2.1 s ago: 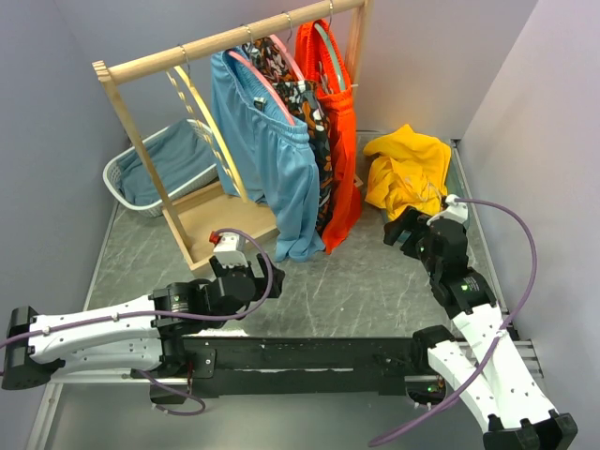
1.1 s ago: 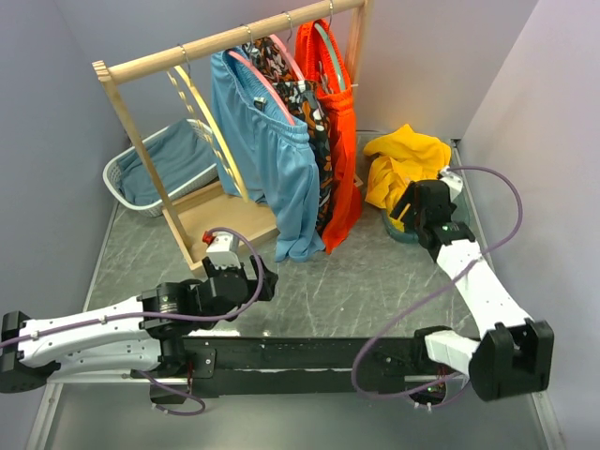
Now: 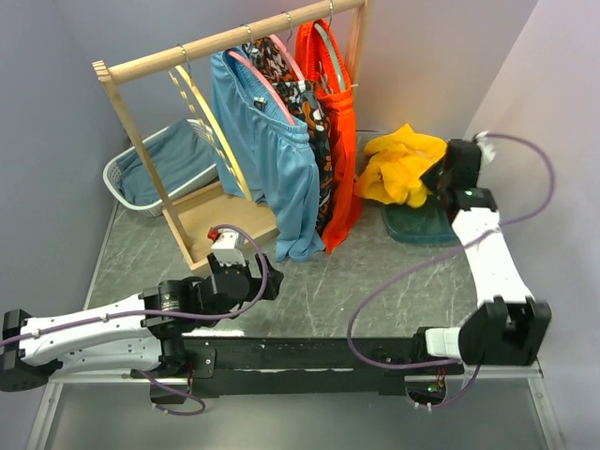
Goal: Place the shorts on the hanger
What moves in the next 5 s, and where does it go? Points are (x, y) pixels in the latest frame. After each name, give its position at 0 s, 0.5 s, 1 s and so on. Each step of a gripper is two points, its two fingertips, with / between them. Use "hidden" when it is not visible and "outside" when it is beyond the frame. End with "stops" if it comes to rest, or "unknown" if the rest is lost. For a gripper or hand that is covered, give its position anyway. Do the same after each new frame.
yellow shorts: (401, 167) (420, 166) (444, 210) (428, 221) (426, 223) (427, 223) (427, 223) (426, 224) (410, 227) (361, 240) (337, 255)
robot's left gripper: (249, 272)/(280, 274) (264, 257)/(297, 261) (298, 248)/(322, 257) (349, 270)/(370, 275) (360, 271)/(378, 270) (368, 273)/(384, 273) (373, 279)/(389, 280) (382, 273)/(399, 274) (359, 270)/(359, 270) (283, 246)/(283, 246) (263, 256)/(263, 256)
robot's right gripper: (428, 177)/(428, 177) (467, 135)/(467, 135) (494, 125)/(494, 125) (468, 147)/(468, 147) (468, 148)/(468, 148) (467, 149)/(467, 149) (466, 149)/(466, 149) (465, 150)/(465, 150) (462, 152)/(462, 152) (423, 196)/(429, 201) (370, 246)/(391, 252)

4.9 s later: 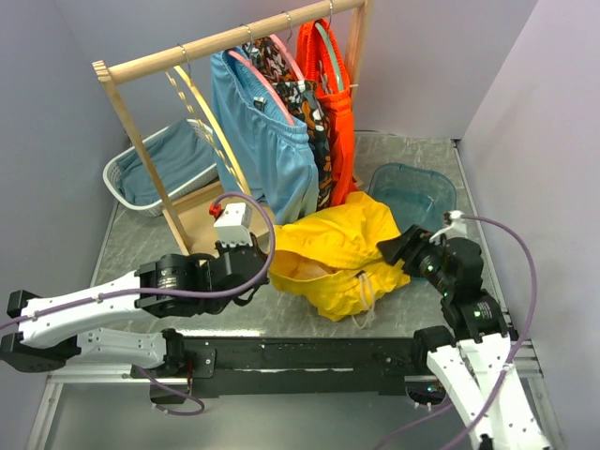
yellow shorts: (338, 254) (334, 256) (329, 255) (325, 254) (325, 254) (308, 259) (302, 258) (284, 261) (293, 293) stops
robot's left gripper: (268, 258)/(268, 258) (260, 254)/(260, 254) (251, 248)/(251, 248) (256, 239)/(256, 239) (256, 238)/(256, 238) (240, 234)/(240, 234) (226, 234)/(226, 234) (193, 214)/(193, 214) (238, 272)/(238, 272) (220, 246)/(238, 246) (205, 161)/(232, 152)
robot's right gripper: (378, 243)/(398, 250) (347, 248)/(372, 244) (346, 239)/(366, 228) (303, 245)/(331, 231) (294, 241)/(322, 230) (338, 217)/(354, 215) (358, 216)/(358, 216) (352, 187)/(352, 187) (353, 254)/(353, 254) (347, 260)/(347, 260) (343, 260)/(343, 260)

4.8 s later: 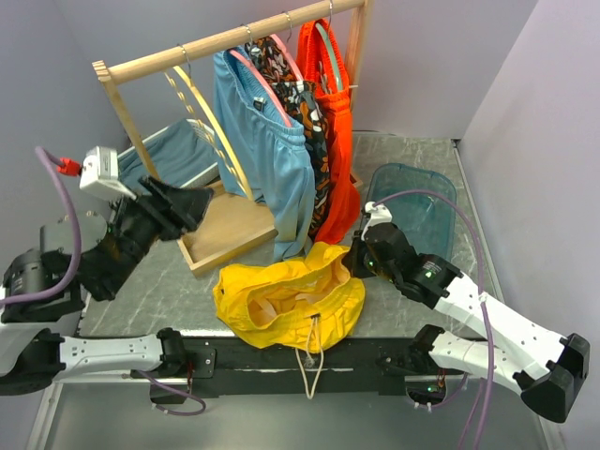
yellow hanger: (208, 131) (209, 131) (209, 131) (191, 116) (191, 114) (192, 133) (190, 175) (203, 222) (237, 285) (256, 316) (264, 313)
robot's left gripper: (193, 194)/(214, 189) (211, 140)/(236, 131) (222, 134)/(237, 127) (233, 126)/(234, 125) (231, 127)/(233, 126) (238, 149)/(239, 149) (223, 204)/(224, 204) (220, 284)/(220, 285) (220, 348)/(219, 350) (237, 360)/(236, 360) (260, 345)/(259, 346)
robot's right gripper: (345, 260)/(345, 260) (343, 260)/(343, 260) (343, 260)/(343, 260) (343, 260)/(343, 260) (343, 260)/(343, 260) (342, 260)/(342, 260) (343, 259)/(343, 259) (349, 257)/(349, 257) (361, 256)/(361, 256) (360, 249)/(360, 249) (348, 248)/(348, 248)

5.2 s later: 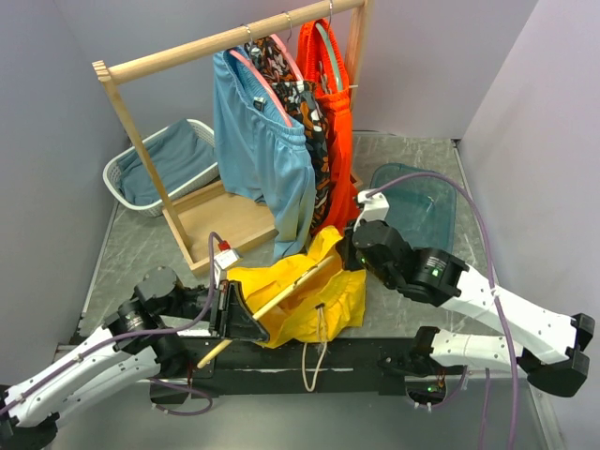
yellow shorts: (299, 292) (301, 292) (302, 291) (301, 291) (302, 291) (304, 291) (304, 292) (304, 291) (304, 291) (304, 290) (312, 285)
yellow hanger: (268, 310) (277, 310) (285, 308) (293, 308) (301, 308) (309, 308) (312, 312) (318, 327) (318, 327) (318, 326) (316, 309)
robot's left gripper: (269, 336)/(269, 336) (283, 333)/(282, 333) (290, 332)/(290, 333) (298, 335)/(298, 336) (307, 340)/(308, 341) (313, 343)/(313, 344) (317, 343)/(317, 344) (315, 318)/(320, 328) (265, 315)/(274, 317) (247, 323)/(261, 323) (254, 333)/(254, 333)
robot's right gripper: (338, 245)/(338, 245) (317, 247)/(320, 247) (340, 249)/(362, 254) (344, 249)/(356, 262) (347, 253)/(358, 268) (354, 250)/(367, 266) (352, 259)/(361, 269) (356, 269)/(358, 271) (357, 269)/(359, 271) (358, 268)/(360, 270) (362, 252)/(364, 255)

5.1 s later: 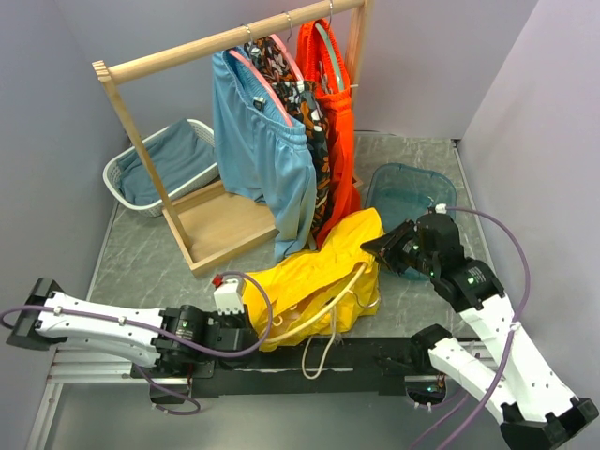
yellow shorts: (314, 283) (318, 285) (322, 286) (322, 287) (316, 289) (316, 289) (316, 289) (317, 292) (314, 301) (284, 304) (239, 276)
yellow hanger: (316, 304) (319, 298) (318, 296) (316, 296) (314, 296) (314, 296) (314, 296) (314, 294) (306, 285) (266, 275) (199, 238)
robot's left gripper: (256, 336)/(256, 336) (257, 340)/(257, 340) (278, 327)/(278, 327) (280, 307)/(305, 316) (271, 327)/(296, 347) (269, 319)/(294, 337) (282, 316)/(298, 332) (291, 325)/(293, 327) (278, 328)/(279, 330) (227, 323)/(227, 325) (158, 292)/(158, 294)
robot's right gripper: (364, 245)/(366, 248) (371, 240)/(373, 243) (362, 243)/(364, 246) (359, 251)/(361, 254) (355, 253)/(357, 256) (354, 253)/(356, 256) (352, 254)/(355, 257) (348, 244)/(357, 254) (360, 212)/(379, 229) (370, 191)/(396, 205) (364, 190)/(391, 202)

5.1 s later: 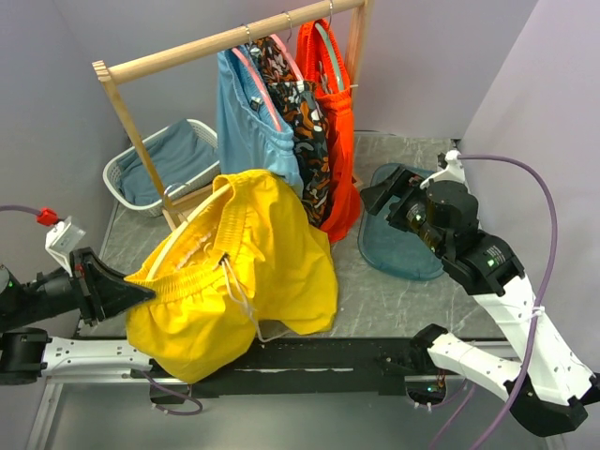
yellow shorts: (233, 273) (234, 269) (230, 269) (227, 269) (219, 257) (204, 230) (207, 217) (210, 207) (212, 199) (214, 204) (212, 205)
yellow hanger: (190, 233) (197, 226) (188, 225) (184, 224) (174, 208) (166, 172) (177, 147) (181, 127) (184, 112) (187, 127) (179, 132)
robot's left gripper: (155, 289)/(156, 291) (171, 281)/(172, 282) (157, 281)/(158, 282) (154, 282)/(155, 283) (141, 274)/(142, 275) (140, 233)/(142, 233) (180, 202)/(183, 202) (197, 167)/(200, 167) (207, 144)/(210, 144) (211, 150)/(214, 149) (197, 159)/(220, 149)
robot's right gripper: (363, 191)/(390, 203) (331, 209)/(358, 213) (270, 191)/(306, 186) (266, 174)/(303, 177) (308, 163)/(342, 174) (306, 167)/(339, 177) (303, 170)/(337, 179) (302, 170)/(335, 179) (299, 174)/(333, 182) (297, 178)/(331, 185) (293, 183)/(328, 189)

